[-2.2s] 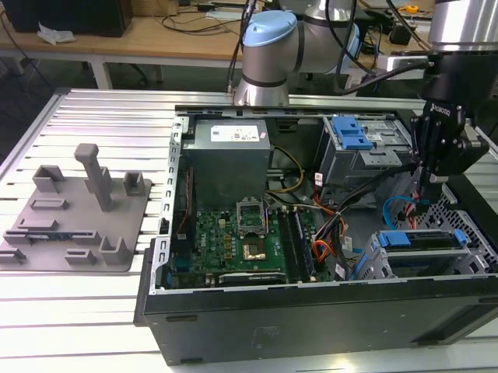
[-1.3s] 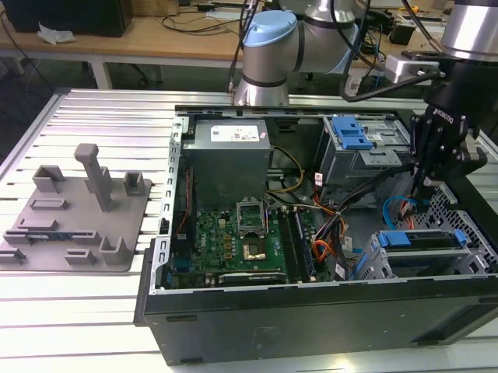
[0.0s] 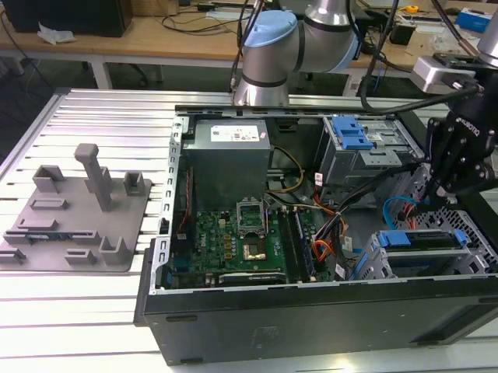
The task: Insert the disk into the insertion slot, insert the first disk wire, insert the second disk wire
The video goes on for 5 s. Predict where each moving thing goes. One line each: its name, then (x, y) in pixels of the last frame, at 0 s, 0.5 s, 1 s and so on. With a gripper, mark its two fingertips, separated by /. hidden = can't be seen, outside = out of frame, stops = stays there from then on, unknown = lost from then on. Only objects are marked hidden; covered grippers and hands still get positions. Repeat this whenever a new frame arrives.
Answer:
black power plug with red and orange wires: (416, 211) (417, 211) (419, 211) (422, 211) (428, 215) (432, 218) (433, 220) (435, 222) stops
gripper: (427, 199)/(430, 203) (429, 201)/(432, 204) (429, 201)/(432, 204) (432, 205)/(434, 208) (436, 210)/(438, 213) (440, 216)/(442, 220) stops

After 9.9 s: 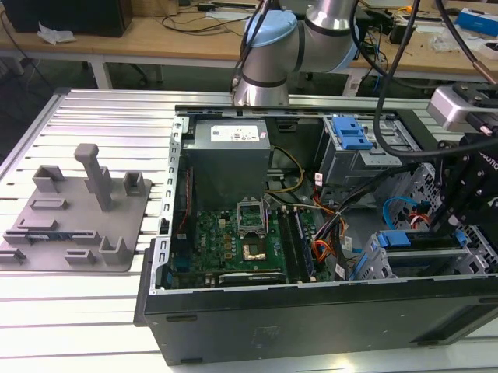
gripper: (437, 224)/(439, 228) (437, 224)/(439, 228) (436, 225)/(439, 229) (436, 226)/(439, 230) (436, 228)/(439, 232) (438, 214)/(449, 230) (448, 196)/(464, 216) (449, 195)/(465, 215) (449, 195)/(465, 215) (449, 195)/(464, 215) (442, 188)/(458, 206)

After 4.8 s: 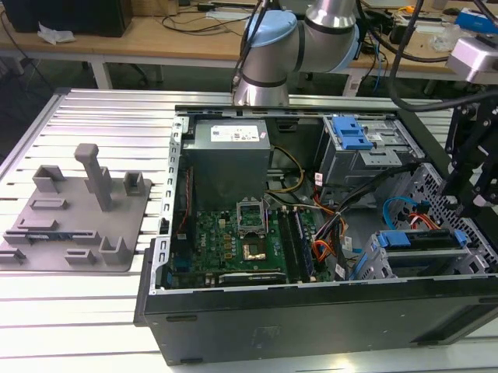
gripper: (447, 191)/(462, 211) (438, 186)/(453, 204) (434, 188)/(451, 205) (427, 191)/(446, 208) (422, 192)/(439, 208) (416, 193)/(433, 209) (416, 193)/(433, 208) (418, 195)/(436, 210) (416, 196)/(433, 211) stops

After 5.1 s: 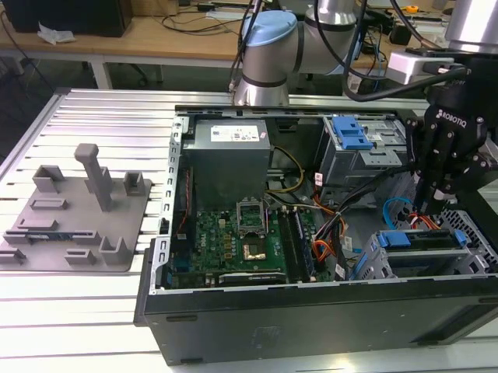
blue SATA data cable plug: (423, 207) (423, 207) (423, 208) (422, 208) (421, 208) (420, 208) (420, 209) (423, 212) (428, 217) stops
gripper: (418, 201)/(429, 211) (418, 203)/(427, 211) (420, 204)/(426, 210) (421, 206)/(424, 209) (421, 206)/(424, 209) (419, 204)/(422, 207) (418, 204)/(421, 208) (426, 208)/(429, 211) (429, 212)/(432, 216) (430, 216)/(432, 220) (428, 217)/(431, 221)

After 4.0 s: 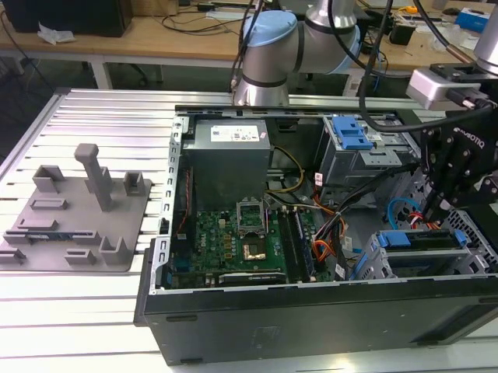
blue SATA data cable plug: (428, 217) (427, 218) (427, 220) (426, 222) (426, 223) (426, 224) stops
gripper: (429, 212)/(432, 216) (430, 216)/(432, 220) (428, 217)/(431, 221) (428, 217)/(430, 221) (428, 218)/(430, 221) (428, 218)/(431, 222) (427, 220)/(430, 223) (427, 220)/(430, 224) stops

